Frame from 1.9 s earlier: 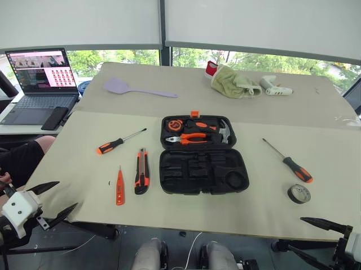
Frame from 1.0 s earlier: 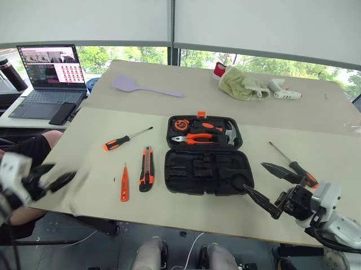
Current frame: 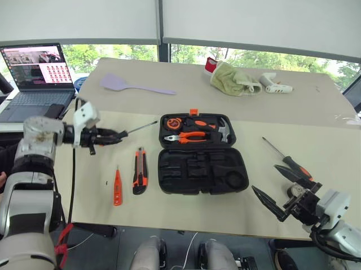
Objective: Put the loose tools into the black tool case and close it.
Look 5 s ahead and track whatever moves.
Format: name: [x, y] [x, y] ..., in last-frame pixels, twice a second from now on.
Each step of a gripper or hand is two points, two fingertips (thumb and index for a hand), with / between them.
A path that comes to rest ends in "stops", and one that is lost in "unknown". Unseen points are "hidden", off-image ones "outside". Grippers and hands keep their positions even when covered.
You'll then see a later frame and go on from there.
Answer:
black and orange screwdriver: [127, 133] [190, 150] [195, 154] [191, 150] stops
black and orange screwdriver: [288, 160] [285, 157] [288, 159] [288, 159] [290, 160] [289, 160] [287, 160] [285, 157] [288, 158] [287, 152] [224, 152]
left gripper: [118, 133]/[122, 140] [174, 147]/[176, 154] [180, 152]/[182, 157] [202, 150]/[204, 152] [194, 148]/[196, 151] [173, 150]/[176, 161] [141, 153]/[145, 176] [122, 160]/[130, 186] [146, 155]/[153, 183] [154, 157]/[159, 187] [133, 164]/[141, 190]
right gripper: [274, 165]/[252, 186] [280, 158]/[258, 179] [283, 165]/[258, 183] [276, 166]/[251, 184] [275, 168]/[250, 185] [297, 190]/[276, 200] [331, 225]/[318, 221] [341, 214]/[328, 209] [318, 164]/[303, 170] [304, 156]/[293, 163] [240, 149]/[240, 159]
human hand: [3, 172]/[6, 178] [2, 175]/[3, 181] [5, 173]/[7, 179] [5, 174]/[6, 180] [7, 172]/[9, 178] [8, 173]/[10, 179] [8, 175]/[11, 181] [7, 179]/[10, 184] [8, 177]/[11, 183] [7, 179]/[9, 185] [5, 179]/[7, 185]

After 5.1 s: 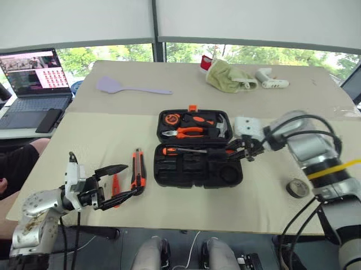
black and orange screwdriver: [208, 152] [205, 154] [202, 156] [202, 156] [202, 157] [202, 157] [202, 157] [202, 157] [207, 158] stops
orange voltage tester pen: [116, 188] [117, 188] [116, 188] [116, 188] [116, 188] [116, 188] [116, 188] [116, 188] [121, 186] [112, 182] [139, 169]
left gripper: [128, 166]/[137, 191] [133, 159]/[143, 183] [141, 150]/[152, 173] [140, 150]/[152, 172] [139, 154]/[151, 175] [96, 162]/[112, 180] [39, 201]/[62, 209] [90, 183]/[112, 186] [112, 183]/[129, 184] [110, 182]/[116, 184] [134, 166]/[139, 171]
right gripper: [225, 147]/[227, 157] [221, 148]/[224, 159] [217, 148]/[221, 160] [205, 150]/[208, 154] [201, 152]/[202, 155] [224, 145]/[227, 158] [257, 169]/[251, 195] [239, 157]/[237, 190] [239, 158]/[237, 190] [239, 157]/[237, 189] [245, 156]/[242, 187]
human hand: [5, 179]/[7, 184] [6, 177]/[8, 183] [3, 179]/[6, 184] [3, 179]/[5, 184] [3, 179]/[5, 184] [3, 178]/[5, 184] [2, 180]/[5, 185] [2, 179]/[4, 184] [11, 174]/[14, 179] stops

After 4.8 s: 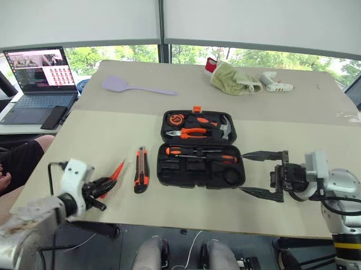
orange voltage tester pen: [113, 179] [178, 153] [185, 158] [183, 161] stops
left gripper: [111, 178]/[117, 181] [170, 148]/[172, 156] [178, 154]/[181, 160] [177, 158]/[179, 164] [185, 160]/[187, 164] [185, 156]/[187, 159] [185, 155]/[187, 158] [185, 155]/[186, 158] [184, 153]/[186, 156] [187, 156]/[189, 159] [187, 159]/[189, 162]
right gripper: [240, 156]/[238, 188] [253, 157]/[247, 186] [257, 153]/[250, 181] [257, 150]/[249, 178] [252, 154]/[245, 182] [250, 152]/[242, 179] [248, 151]/[240, 178] stops

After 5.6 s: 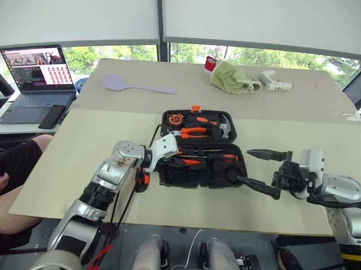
orange and black utility knife: [143, 170] [143, 170] [143, 170] [140, 170] [144, 169] [142, 169] [141, 168] [120, 160] [174, 169] [195, 175] [196, 176]
left gripper: [186, 162]/[187, 165] [186, 158]/[188, 161] [187, 158]/[188, 161] [138, 154]/[147, 168] [82, 176]/[100, 188] [122, 167]/[142, 171] [136, 166]/[152, 169] [114, 160]/[128, 163] [165, 164]/[172, 178] [185, 170]/[189, 182] [191, 168]/[194, 176]
right gripper: [246, 151]/[237, 177] [246, 151]/[237, 176] [245, 150]/[236, 175] [259, 159]/[251, 185] [260, 164]/[252, 190] [247, 156]/[240, 184] [243, 153]/[237, 181] [246, 154]/[239, 181] [263, 160]/[254, 187] [270, 167]/[258, 194] [269, 166]/[258, 193]
human hand: [6, 173]/[8, 179] [7, 173]/[9, 178] outside outside [3, 158]/[7, 170] outside outside outside [6, 153]/[9, 171] [2, 157]/[3, 164] [1, 159]/[3, 168]

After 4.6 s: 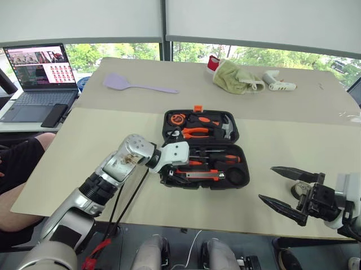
roll of black tape: [302, 191] [302, 191] [302, 191] [302, 191] [301, 190] [301, 190] [303, 191] [302, 191] [280, 184] [257, 178] [239, 173]
left gripper: [187, 170]/[190, 182] [193, 168]/[195, 174] [196, 167]/[198, 170] [199, 172]/[201, 174] [167, 163]/[168, 178] [142, 160]/[143, 187] [175, 164]/[174, 196] [178, 167]/[175, 199] [172, 166]/[172, 197] [165, 166]/[168, 195] [160, 165]/[165, 194]
right gripper: [270, 168]/[258, 195] [269, 166]/[257, 192] [268, 164]/[256, 190] [269, 165]/[256, 189] [315, 202]/[294, 219] [349, 228]/[323, 242] [302, 183]/[289, 203] [304, 189]/[292, 204] [281, 184]/[271, 196] [258, 178]/[250, 188] [239, 174]/[234, 181]
human hand: [1, 157]/[2, 162] [1, 159]/[3, 170] [2, 159]/[5, 173] [4, 155]/[7, 173] [4, 158]/[6, 174] [3, 161]/[5, 174] [5, 157]/[8, 172] [3, 163]/[6, 175] [5, 168]/[10, 179] [6, 174]/[13, 182] [7, 179]/[16, 185]

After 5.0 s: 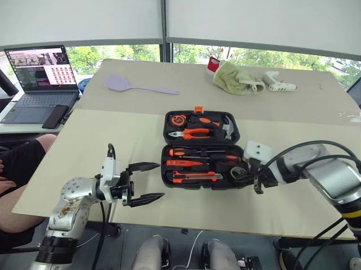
black and orange screwdriver: [197, 151] [196, 151] [196, 151] [195, 154] [194, 165] [195, 167] [195, 167] [195, 167] [193, 166] [186, 164] hidden
black and orange screwdriver: [209, 157] [209, 157] [208, 157] [208, 160] [207, 174] [208, 175] [208, 175] [208, 175] [207, 175] [199, 174] hidden
orange voltage tester pen: [185, 163] [185, 163] [185, 163] [184, 165] [180, 176] [181, 177] [181, 177] [181, 177] [179, 176] [171, 172] hidden
orange and black utility knife: [195, 177] [194, 177] [193, 177] [192, 179] [186, 192] [187, 194] [187, 194] [187, 194] [185, 193] [174, 189] hidden
roll of black tape: [239, 173] [238, 174] [237, 175] [236, 179] [232, 199] [234, 201] [234, 201] [234, 201] [231, 201] [219, 201] hidden
black plastic tool case: [204, 150] [203, 150] [202, 150] [202, 152] [200, 164] [201, 165] [202, 165] [202, 165] [199, 165] [193, 169] [191, 181]
left gripper: [160, 165]/[165, 194] [156, 155]/[160, 174] [152, 145]/[154, 153] [158, 142]/[159, 144] [165, 152]/[166, 155] [135, 144]/[146, 152] [150, 133]/[159, 142] [162, 131]/[165, 137] [166, 130]/[165, 135] [150, 137]/[151, 142] [114, 153]/[124, 166]
right gripper: [239, 174]/[234, 181] [241, 161]/[236, 167] [243, 147]/[239, 153] [239, 144]/[238, 146] [237, 164]/[237, 168] [255, 154]/[249, 162] [255, 144]/[247, 153] [247, 139]/[243, 145] [243, 141]/[241, 144] [245, 160]/[244, 163] [250, 200]/[246, 217]
human hand: [7, 179]/[16, 185] [5, 180]/[14, 187] [4, 180]/[12, 190] [3, 181]/[10, 191] [5, 186]/[13, 191] [3, 181]/[11, 191] [3, 180]/[14, 188] [3, 180]/[13, 186] [2, 182]/[12, 187] [2, 187]/[10, 191] [3, 183]/[14, 188]

